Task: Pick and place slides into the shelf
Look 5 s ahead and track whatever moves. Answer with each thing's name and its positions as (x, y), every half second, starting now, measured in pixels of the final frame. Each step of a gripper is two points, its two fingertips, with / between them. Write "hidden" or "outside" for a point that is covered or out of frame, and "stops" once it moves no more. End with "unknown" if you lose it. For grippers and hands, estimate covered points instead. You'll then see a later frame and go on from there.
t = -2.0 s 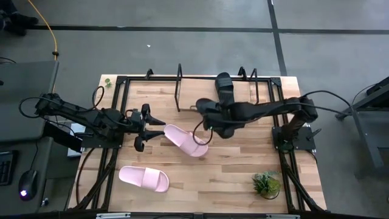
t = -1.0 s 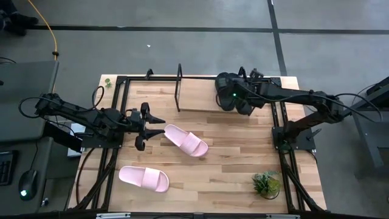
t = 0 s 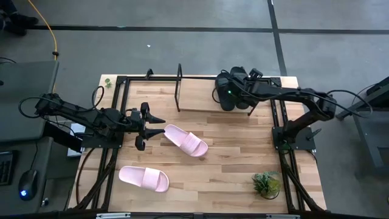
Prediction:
black slide sandal: (240, 88) (242, 89) (243, 90) (243, 91) (244, 94) (244, 96) stops
robot's right gripper: (245, 79)/(245, 79) (247, 80)/(247, 80) (248, 81)/(248, 81) (248, 82)/(248, 82) (249, 86)/(249, 86) (250, 89)/(250, 89) (249, 90)/(250, 89) (249, 92)/(251, 89) (247, 94)/(249, 91) stops

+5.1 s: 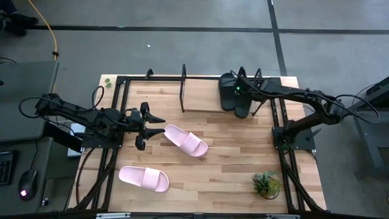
robot's right gripper: (245, 93)/(247, 90) (229, 98)/(231, 95) (222, 96)/(223, 93) (217, 97)/(218, 93) (216, 99)/(217, 96) (220, 101)/(221, 97) (223, 98)/(224, 94) (214, 94)/(215, 91) (220, 96)/(221, 93) (224, 97)/(225, 94) (227, 97)/(228, 93)

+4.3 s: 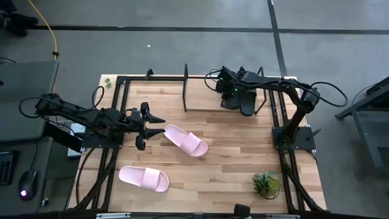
robot's left gripper: (166, 122)/(165, 130) (166, 122)/(165, 130) (166, 122)/(165, 130) (166, 122)/(165, 130) (165, 118)/(166, 126) (163, 116)/(164, 123) (160, 115)/(161, 122) stops
robot's right gripper: (223, 97)/(224, 94) (227, 97)/(228, 94) (222, 97)/(223, 93) (212, 103)/(212, 100) (208, 114)/(208, 111) (201, 129)/(201, 125) (198, 141)/(198, 137) (200, 147)/(199, 143) stops

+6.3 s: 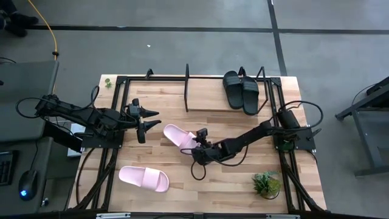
pink slide sandal: (185, 140) (185, 140) (185, 140) (185, 140) (185, 140) (185, 140) (185, 139) (187, 137) (190, 135) (196, 130) (203, 126)
robot's right gripper: (194, 146)/(193, 139) (193, 144)/(193, 136) (193, 145)/(193, 137) (193, 144)/(192, 140) (192, 145)/(192, 144) (192, 146)/(192, 146) (192, 141)/(192, 141) (194, 137)/(194, 137) (200, 134)/(200, 134) (207, 131)/(207, 131) (214, 127)/(214, 127)

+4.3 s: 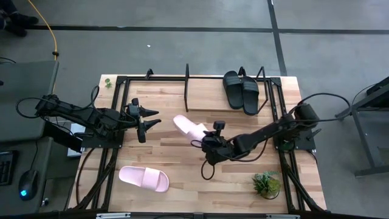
pink slide sandal: (193, 132) (202, 128) (205, 124) (210, 105) (211, 99) (211, 93) (208, 89) (205, 89) (203, 91) (199, 93) (197, 93)
robot's right gripper: (203, 132)/(203, 132) (212, 128)/(212, 128) (215, 125)/(215, 125) (218, 109)/(218, 109) (217, 99)/(217, 99) (216, 93)/(216, 93) (215, 90)/(215, 90) (212, 89)/(212, 89) (209, 91)/(209, 91) (205, 93)/(205, 93) (202, 94)/(202, 94)

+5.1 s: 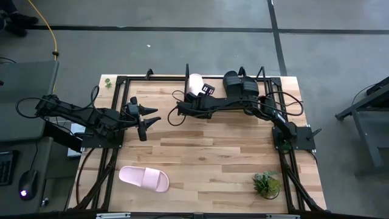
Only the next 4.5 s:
robot's left gripper: (158, 110)/(160, 117) (158, 110)/(160, 117) (158, 110)/(160, 117) (158, 110)/(160, 117) (158, 110)/(160, 117) (157, 112)/(159, 119) (155, 123)/(155, 130) (151, 133)/(150, 139) (149, 139)/(149, 145) (152, 135)/(151, 141)
robot's right gripper: (201, 95)/(201, 95) (197, 100)/(197, 100) (196, 102)/(198, 98) (196, 105)/(198, 100) (195, 109)/(197, 104) (193, 124)/(194, 118) (192, 140)/(193, 134) (189, 159)/(189, 153) (189, 164)/(189, 157) (180, 169)/(179, 162)

